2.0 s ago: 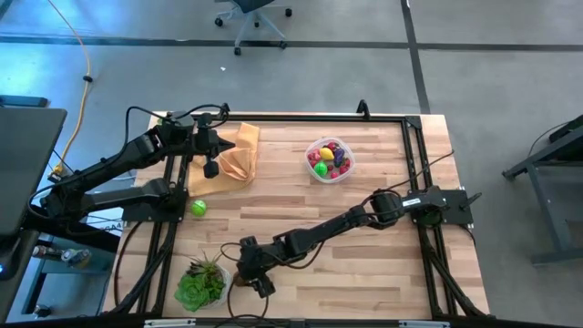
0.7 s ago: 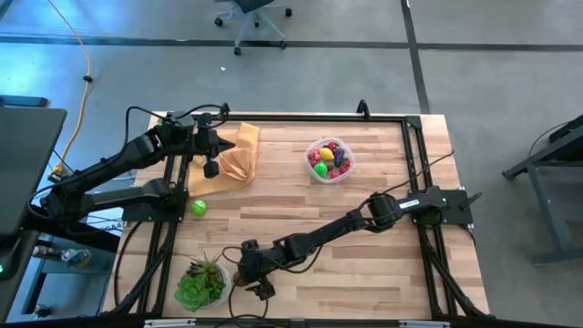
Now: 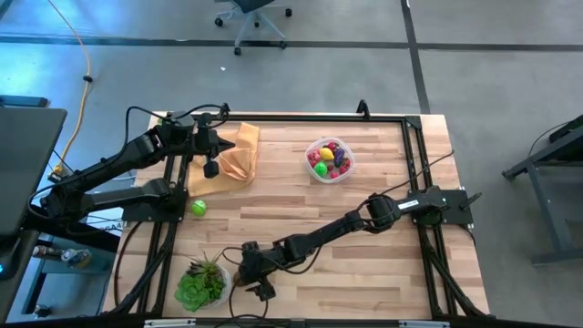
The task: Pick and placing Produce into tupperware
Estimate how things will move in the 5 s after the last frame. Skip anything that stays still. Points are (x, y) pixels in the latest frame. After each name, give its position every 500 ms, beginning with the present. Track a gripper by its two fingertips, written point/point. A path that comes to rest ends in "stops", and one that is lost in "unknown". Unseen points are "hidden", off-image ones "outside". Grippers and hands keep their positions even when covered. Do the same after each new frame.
brown kiwi: (241, 279) (242, 279) (242, 279) (243, 271) (245, 259) (247, 240) (252, 209) (261, 177) (273, 152) (291, 137) (302, 136)
robot's right gripper: (246, 291)/(240, 270) (246, 289)/(240, 270) (245, 287)/(241, 272) (245, 283)/(241, 268) (249, 271)/(246, 256) (252, 249)/(249, 235) (257, 217)/(255, 204) (263, 185)/(262, 173) (273, 160)/(273, 149) (292, 149)/(294, 139) (304, 142)/(309, 132)

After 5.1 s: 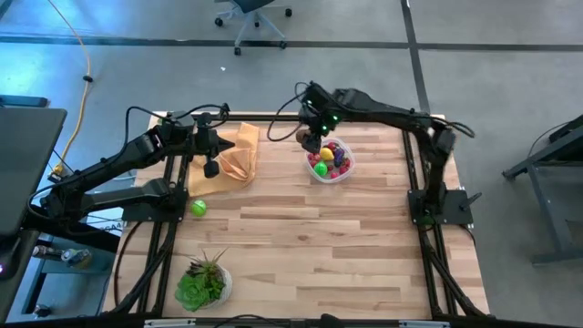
brown kiwi: (303, 137) (324, 153) (333, 160) stops
robot's right gripper: (304, 145)/(308, 135) (326, 159)/(332, 150) (331, 171)/(336, 162) (329, 169)/(335, 157) (325, 161)/(332, 146) (336, 166)/(339, 156) (345, 174)/(346, 168) (359, 172)/(359, 170) stops

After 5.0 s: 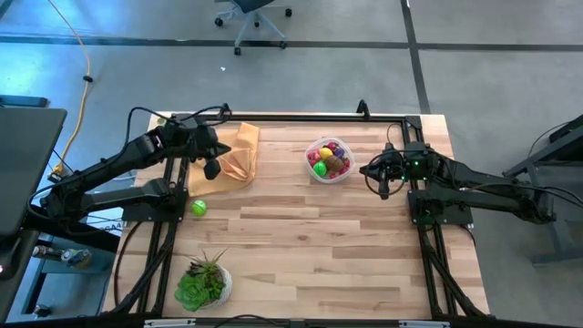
robot's left gripper: (230, 149)/(230, 149) (210, 148)/(210, 149) (194, 158)/(195, 159) (202, 152)/(202, 153) (198, 165)/(198, 165) (190, 166)/(193, 173) (184, 178)/(189, 187) (188, 187)/(194, 195) (187, 192)/(193, 202) stops

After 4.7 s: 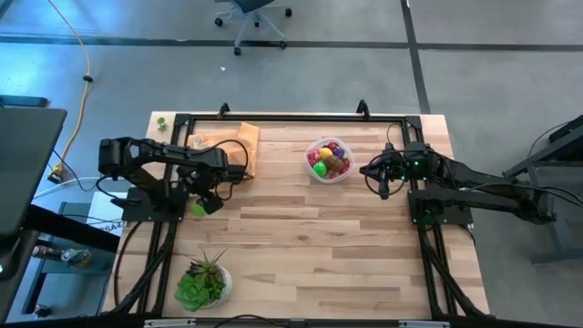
round green toy vegetable: (199, 208) (199, 208) (198, 209) (198, 209) (199, 209) (199, 208) (200, 208) (210, 208) (221, 214) (230, 223) (232, 225)
robot's left gripper: (190, 194)/(196, 203) (187, 192)/(192, 199) (187, 200)/(189, 202) (190, 205)/(192, 207) (184, 197)/(186, 199) (188, 199)/(189, 201) (190, 201)/(191, 202) (197, 203)/(197, 203) (219, 212)/(219, 212) (231, 216)/(231, 216) (221, 195)/(221, 195)

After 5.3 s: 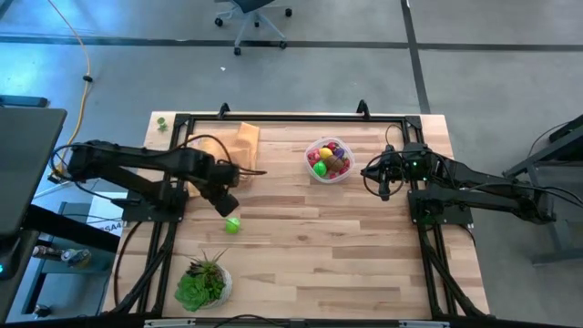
robot's left gripper: (221, 198)/(221, 198) (228, 198)/(228, 198) (228, 200)/(228, 200) (228, 202)/(228, 202) (229, 208)/(229, 208) (225, 217)/(225, 217) (223, 222)/(223, 222) (225, 220)/(230, 223) (223, 223)/(238, 225) (219, 226)/(241, 225) (223, 224)/(243, 221)

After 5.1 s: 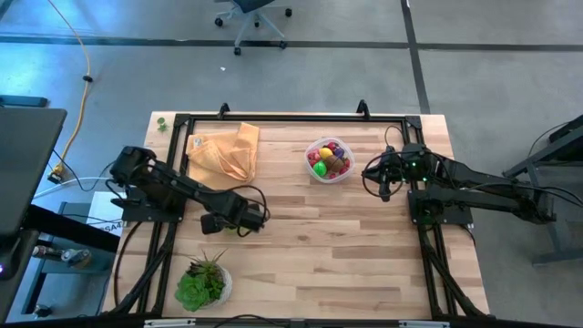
round green toy vegetable: (232, 226) (232, 226) (231, 227) hidden hidden hidden hidden hidden hidden hidden (324, 145)
robot's left gripper: (223, 225)/(243, 221) (223, 229)/(242, 223) (221, 228)/(239, 221) (224, 227)/(237, 222) (227, 220)/(241, 218) (235, 208)/(248, 213) (244, 203)/(249, 216) (260, 205)/(261, 219) (287, 185)/(290, 199) (314, 139)/(317, 154) (322, 137)/(323, 151)

